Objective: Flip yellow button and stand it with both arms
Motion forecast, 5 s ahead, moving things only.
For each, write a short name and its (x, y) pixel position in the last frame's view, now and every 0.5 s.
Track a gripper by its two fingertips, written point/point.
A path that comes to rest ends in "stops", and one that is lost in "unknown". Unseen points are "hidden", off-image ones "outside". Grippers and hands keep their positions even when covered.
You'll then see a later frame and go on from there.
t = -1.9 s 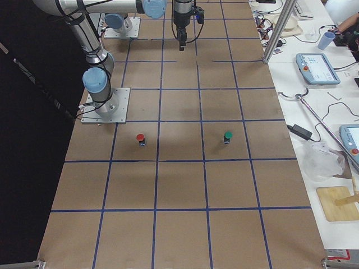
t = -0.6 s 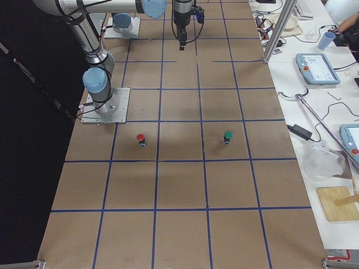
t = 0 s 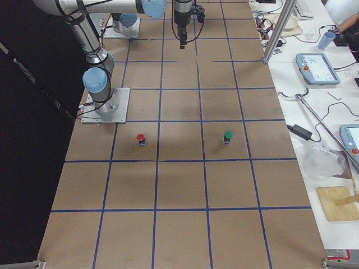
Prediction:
robot's left gripper: outside outside outside outside outside/(181, 1) outside/(182, 2) outside/(182, 2) (187, 0)/(182, 2) outside outside outside
robot's right gripper: (180, 37)/(182, 49) (180, 37)/(182, 49) (180, 37)/(182, 49) (180, 37)/(181, 49) (180, 37)/(181, 49) (181, 39)/(181, 50) (181, 39)/(179, 51) (183, 39)/(180, 51) (186, 38)/(183, 50) (182, 31)/(178, 44) (182, 20)/(172, 33)

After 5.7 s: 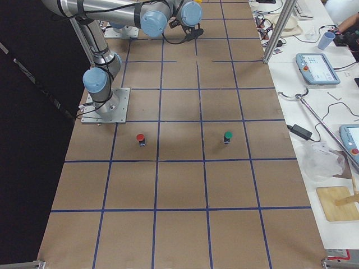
robot's right gripper: (191, 15)/(175, 23) (199, 6)/(181, 10) outside/(185, 0) outside outside outside outside outside outside outside outside

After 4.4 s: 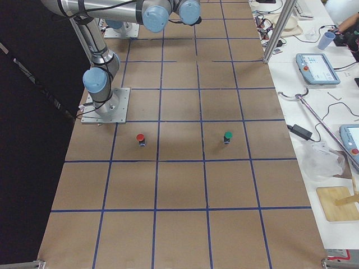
yellow push button: hidden hidden hidden (171, 34) (176, 59) (180, 85) (183, 103) (186, 119) (187, 131) (184, 133) (182, 135)
robot's left gripper: outside outside outside (189, 0)/outside outside/(191, 3) outside outside outside stops
robot's right gripper: outside outside (189, 13)/(182, 16) (177, 32)/(172, 37) (175, 50)/(176, 57) (180, 79)/(185, 84) (183, 98)/(190, 101) (186, 118)/(193, 119) (183, 127)/(190, 128) (180, 132)/(187, 133) (178, 131)/(185, 133)

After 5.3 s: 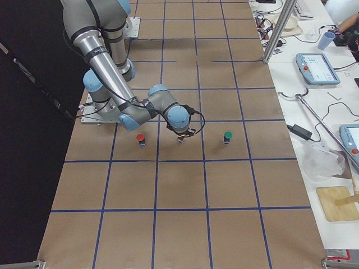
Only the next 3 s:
robot's right gripper: (177, 131)/(186, 134) (175, 131)/(188, 135) (177, 129)/(192, 135) (175, 106)/(188, 118) (174, 69)/(178, 83) (174, 46)/(174, 59) (179, 35)/(178, 47)

